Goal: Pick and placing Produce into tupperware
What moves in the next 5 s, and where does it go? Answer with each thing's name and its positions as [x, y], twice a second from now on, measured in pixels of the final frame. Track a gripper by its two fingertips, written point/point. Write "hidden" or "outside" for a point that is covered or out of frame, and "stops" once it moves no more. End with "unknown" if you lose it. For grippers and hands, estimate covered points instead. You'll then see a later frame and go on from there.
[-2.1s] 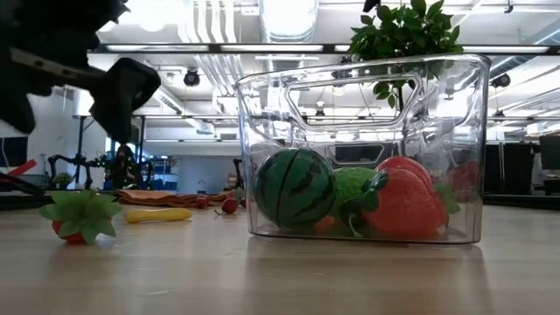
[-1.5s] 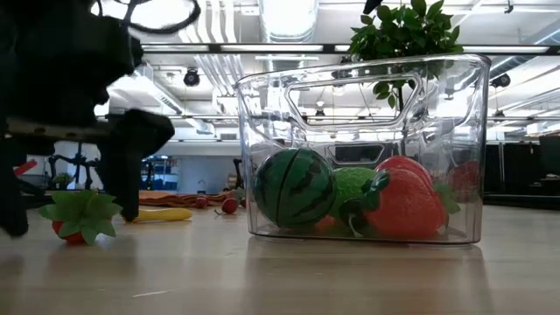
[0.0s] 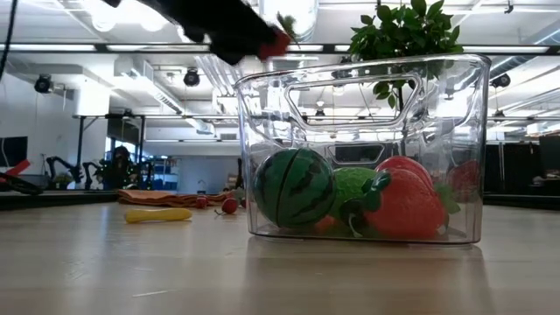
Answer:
robot's left gripper: [282, 52]/[275, 42] [318, 121]/[321, 113] [252, 43]/[250, 13] [203, 86]/[196, 60] [200, 105]/[195, 87] [210, 147]/[197, 138] [191, 150]/[172, 123] [180, 164]/[182, 140] [167, 175]/[167, 162] [146, 219]/[146, 214] [163, 220]/[158, 227]
robot's right gripper: outside outside outside outside outside/[428, 27] [465, 29]/[443, 69] [449, 62]/[438, 91] stops

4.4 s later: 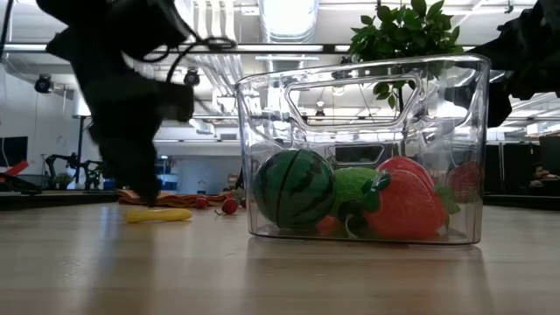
yellow toy banana: [158, 215] [158, 215] [158, 215] [221, 197] [300, 175] [364, 157] hidden hidden hidden hidden hidden
robot's left gripper: [155, 203]/[156, 193] [161, 216]/[160, 222] [166, 218]/[159, 224] [154, 222]/[152, 223] [270, 29]/[270, 29] [349, 73]/[357, 59] [229, 130]/[224, 130] [234, 171]/[231, 174] [238, 198]/[236, 200] [234, 209]/[231, 212] [233, 209]/[232, 210]

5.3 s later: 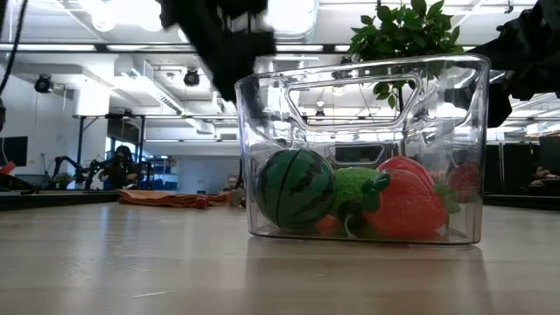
robot's left gripper: [261, 133]/[261, 133] [321, 76]/[321, 73] [318, 80]/[324, 65] [238, 145]/[256, 136] [243, 182]/[259, 179] [246, 198]/[259, 196] [244, 198]/[253, 198] [298, 101]/[304, 94] [341, 96]/[354, 83] [222, 149]/[244, 142] [224, 188]/[246, 185]

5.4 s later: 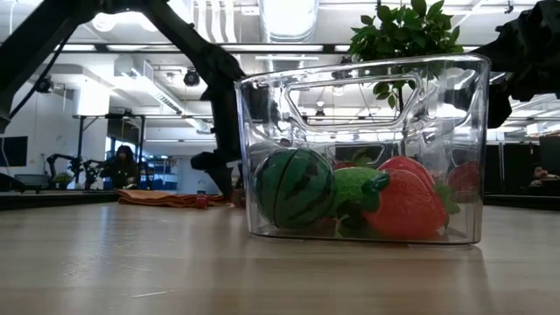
small toy strawberry: [238, 198] [263, 138] [287, 77] [302, 41] hidden hidden hidden hidden hidden hidden hidden
dark red toy cherry: [245, 202] [244, 202] [244, 202] [243, 202] [243, 202] [243, 202] [243, 202] [243, 202] [243, 202] [258, 139] [283, 34]
robot's left gripper: [231, 201]/[248, 200] [240, 197]/[250, 197] [273, 137]/[280, 131] [323, 48]/[331, 28] [270, 83]/[284, 70] [245, 157]/[247, 155] [242, 189]/[249, 190] [239, 205]/[244, 207] [244, 203]/[247, 204] [246, 203]/[247, 203] [288, 43]/[288, 38]

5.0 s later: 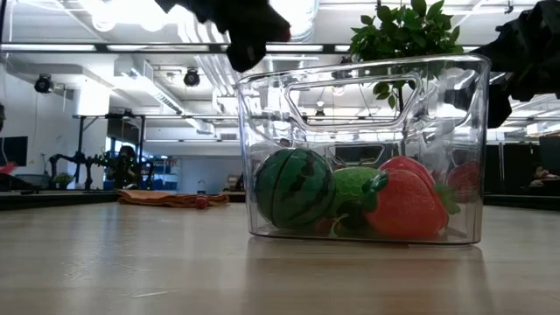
red toy cherry: [201, 203] [201, 203] [201, 203] [202, 203] [203, 203] [211, 189] [249, 123] [287, 56] [318, 3] hidden hidden
robot's left gripper: [288, 43]/[288, 38] [304, 78]/[310, 50] [203, 135]/[196, 135] [209, 180]/[201, 183] [203, 201]/[194, 204] [205, 201]/[197, 204] [204, 202]/[200, 204] [257, 116]/[256, 116] [325, 27]/[324, 23] [305, 50]/[307, 38] [216, 157]/[223, 155]

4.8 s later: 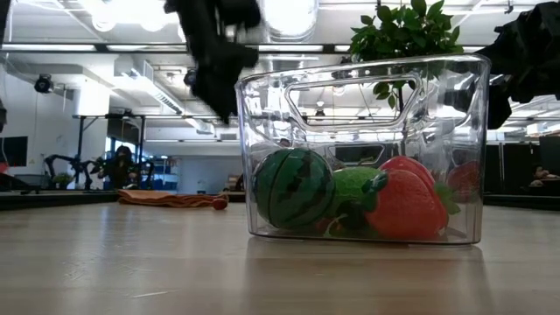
robot's left gripper: [231, 119]/[238, 113] [216, 187]/[220, 190] [213, 206]/[215, 211] [219, 207]/[221, 209] [259, 144]/[260, 143] [224, 155]/[223, 157] [224, 181]/[217, 186] [222, 199]/[215, 202] [225, 204]/[223, 205] [225, 202]/[224, 202] [303, 51]/[302, 49]

